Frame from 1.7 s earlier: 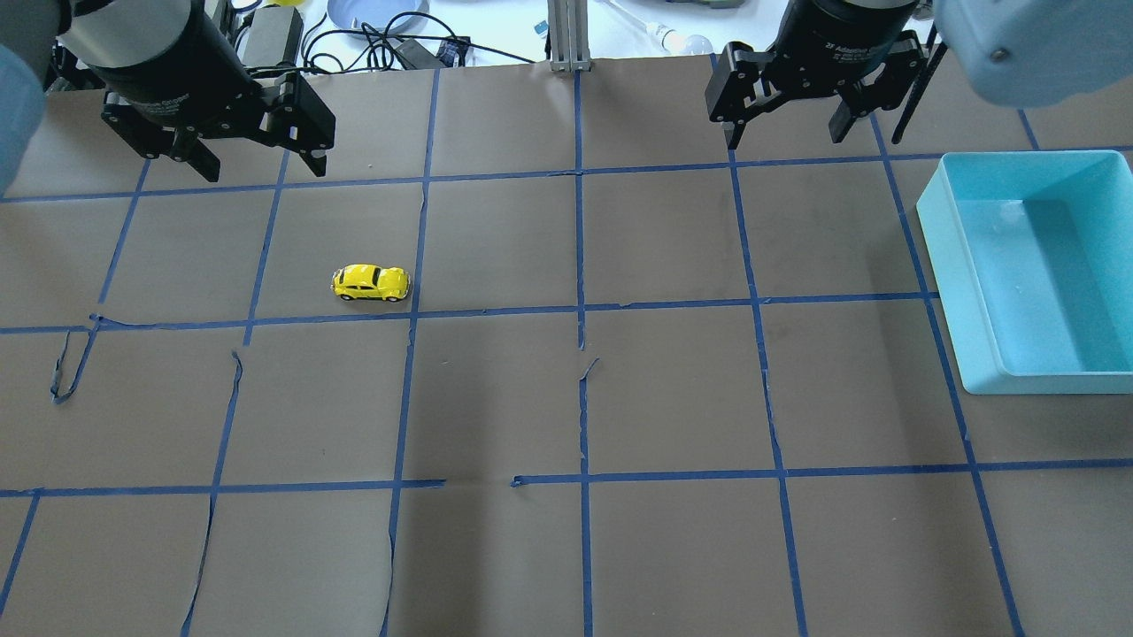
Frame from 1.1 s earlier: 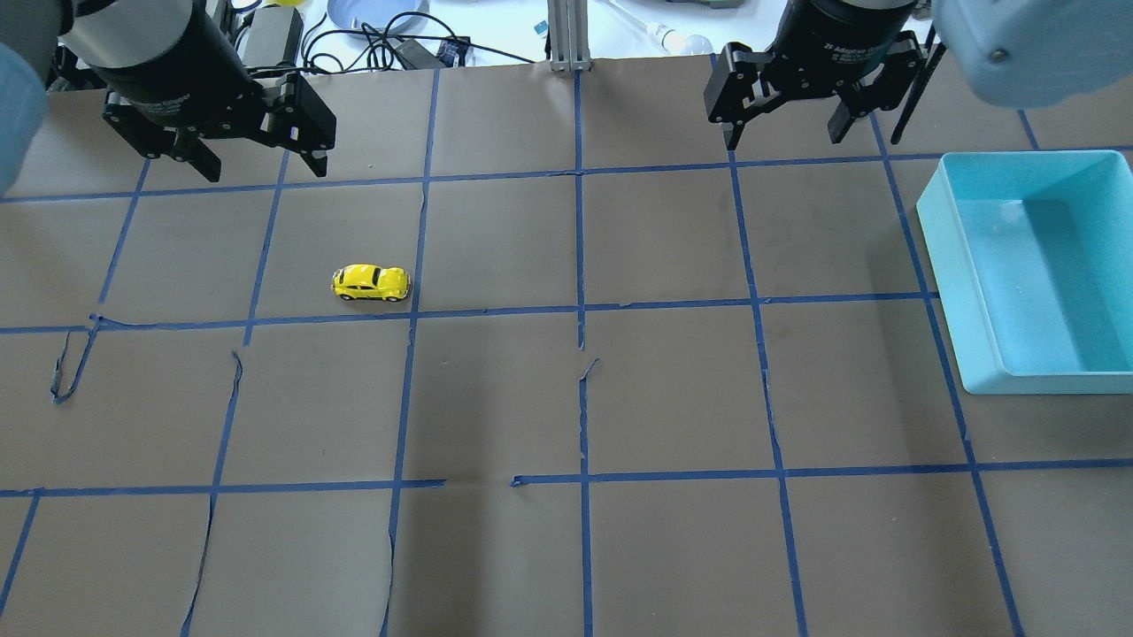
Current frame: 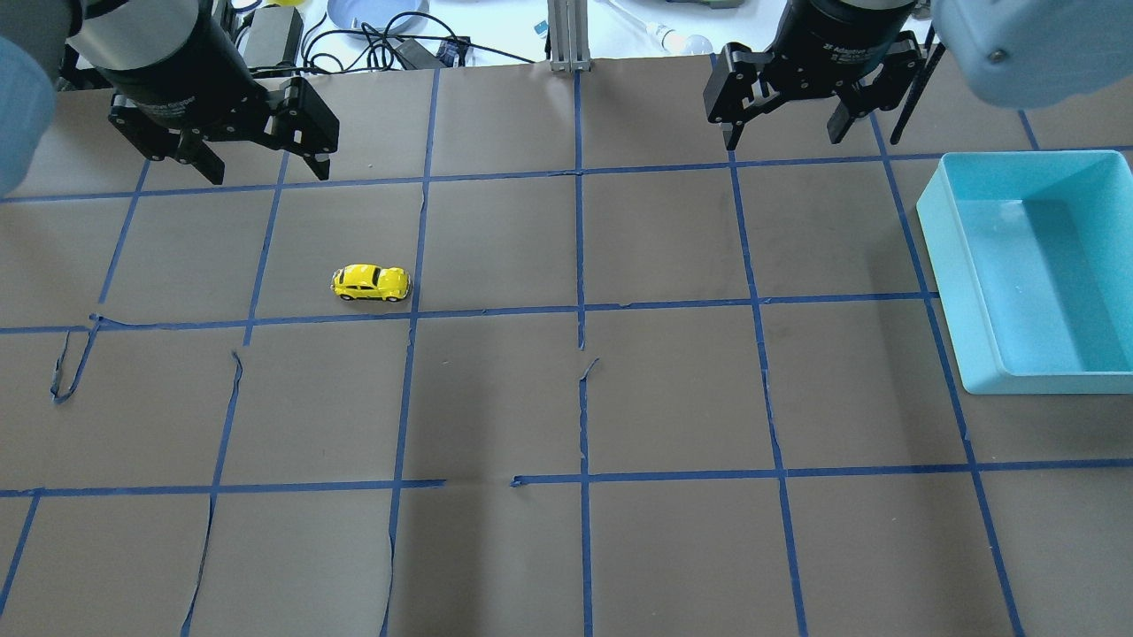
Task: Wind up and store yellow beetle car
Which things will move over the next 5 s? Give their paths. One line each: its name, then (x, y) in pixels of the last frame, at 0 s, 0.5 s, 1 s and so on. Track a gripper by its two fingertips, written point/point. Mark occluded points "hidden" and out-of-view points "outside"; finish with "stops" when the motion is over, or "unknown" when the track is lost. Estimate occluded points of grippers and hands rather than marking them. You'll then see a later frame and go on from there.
robot's left gripper: (227, 177)/(323, 172) (227, 178)/(323, 173) (226, 177)/(322, 172) (225, 175)/(321, 170) (235, 165)/(325, 169) (298, 188)/(353, 227) (338, 212)/(355, 267) (358, 224)/(352, 276) (369, 244)/(361, 291) (372, 257)/(364, 302) (374, 264)/(368, 295)

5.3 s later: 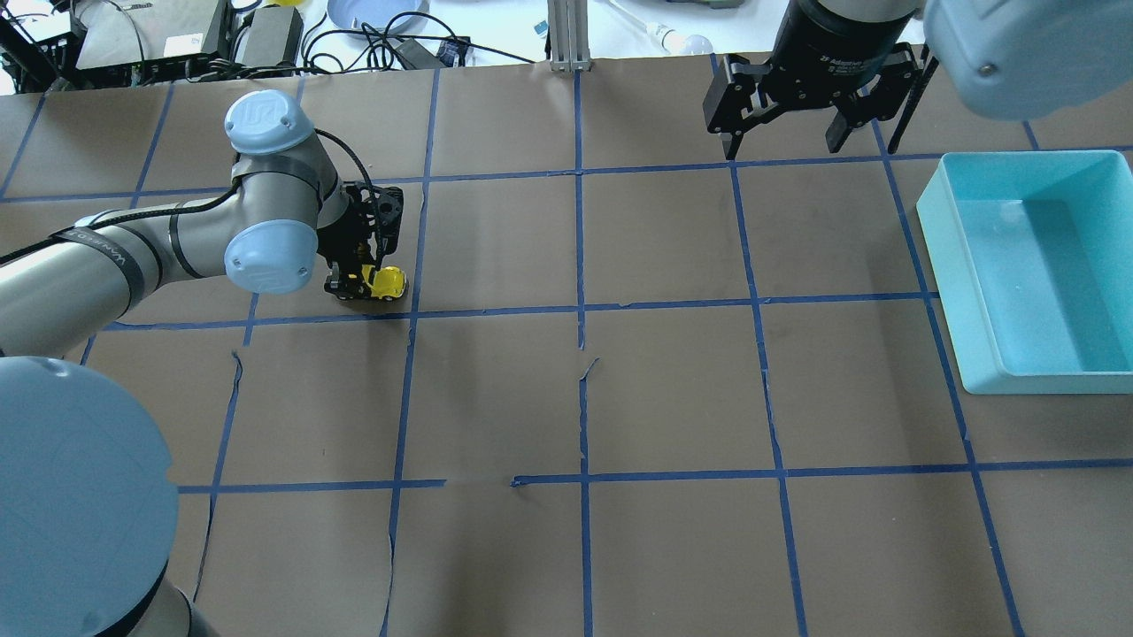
yellow beetle toy car: (366, 283) (344, 285) (325, 288) (305, 291) (388, 290) (561, 284) (727, 278) (820, 274) (848, 273) stops
robot's left gripper: (369, 267)/(365, 292) (344, 269)/(341, 293) (309, 274)/(305, 298) (293, 278)/(289, 305) (288, 259)/(280, 310) (306, 224)/(310, 276) (355, 145)/(393, 191) (339, 118)/(415, 139) (268, 123)/(361, 122) (234, 144)/(327, 138) (231, 147)/(324, 141)

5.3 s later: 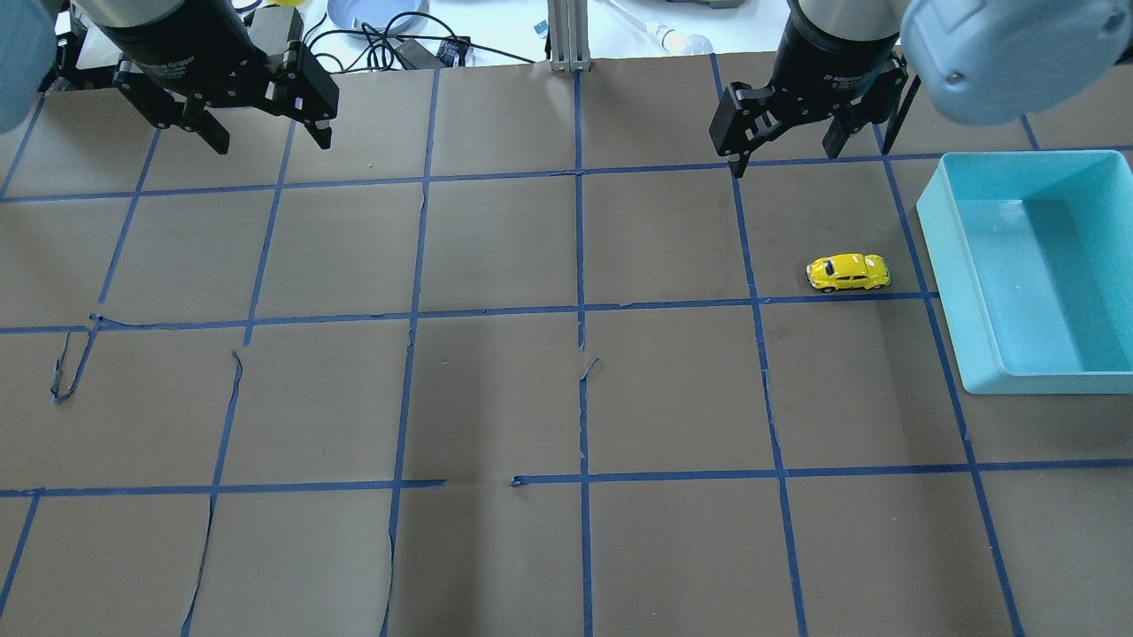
yellow beetle toy car: (848, 273) (848, 273) (848, 273) (848, 273) (848, 273) (848, 273) (848, 273) (848, 272) (848, 271) (854, 259) (862, 242)
robot's right gripper: (739, 170)/(826, 152) (816, 205)/(879, 165) (854, 243)/(896, 197) (844, 280)/(880, 234) (844, 294)/(862, 239) (843, 290)/(840, 234) (846, 284)/(836, 230) (853, 285)/(839, 233) (850, 284)/(839, 239) (847, 278)/(841, 251) (861, 254)/(855, 227)

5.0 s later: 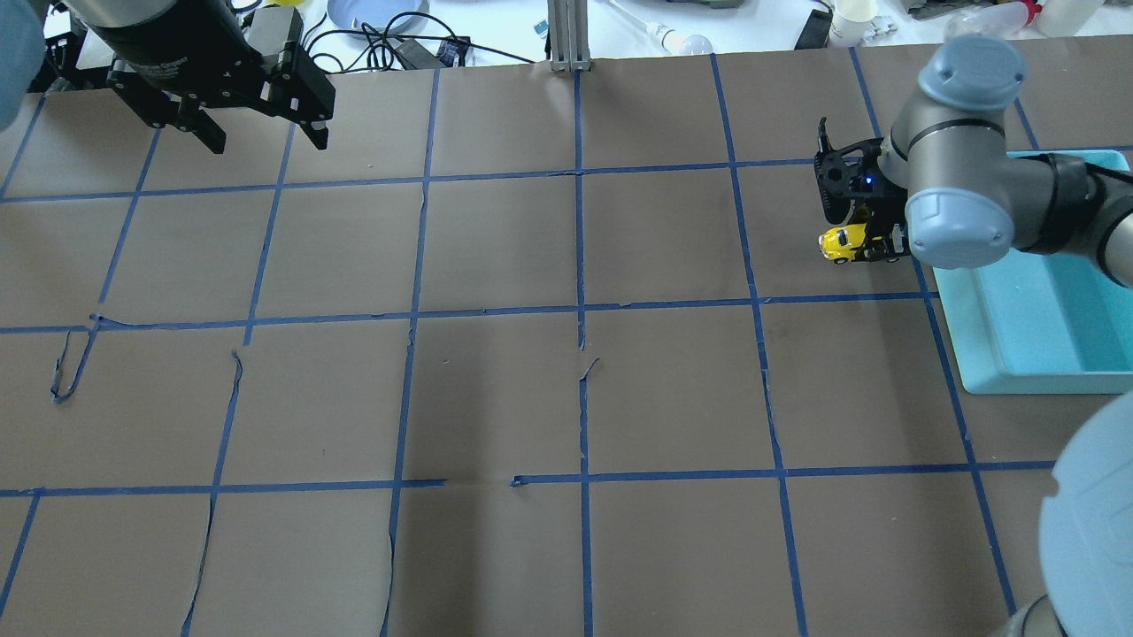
yellow beetle toy car: (862, 242) (936, 197) (1053, 212) (1042, 249) (1030, 285) (1021, 308) stops
robot's right gripper: (861, 254)/(855, 227) (936, 203)/(928, 175) (1053, 223)/(1043, 194) (1068, 266)/(1059, 238) (1030, 304)/(1021, 277) (1017, 319)/(1008, 292) (1048, 311)/(1031, 254) (1126, 258)/(1102, 195) outside (1075, 212)/(1104, 162) (859, 217)/(930, 182)

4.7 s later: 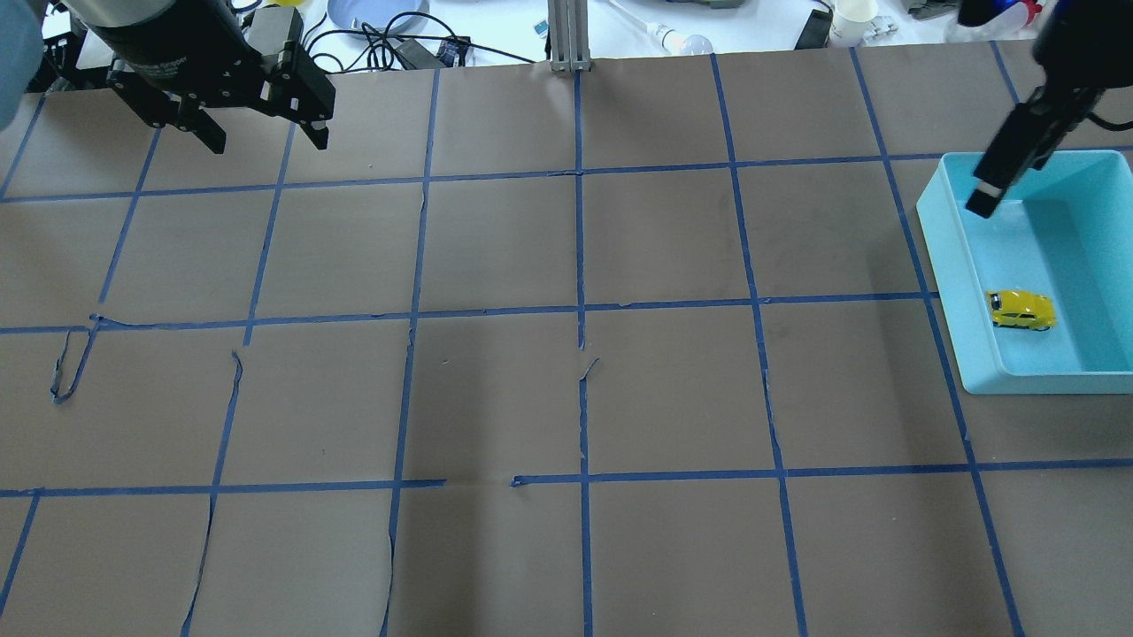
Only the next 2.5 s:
robot's right gripper: (977, 211)/(1027, 167) (796, 210)/(880, 192) (783, 163)/(878, 162) (807, 117)/(904, 117) (807, 128)/(906, 129) (794, 153)/(895, 152)

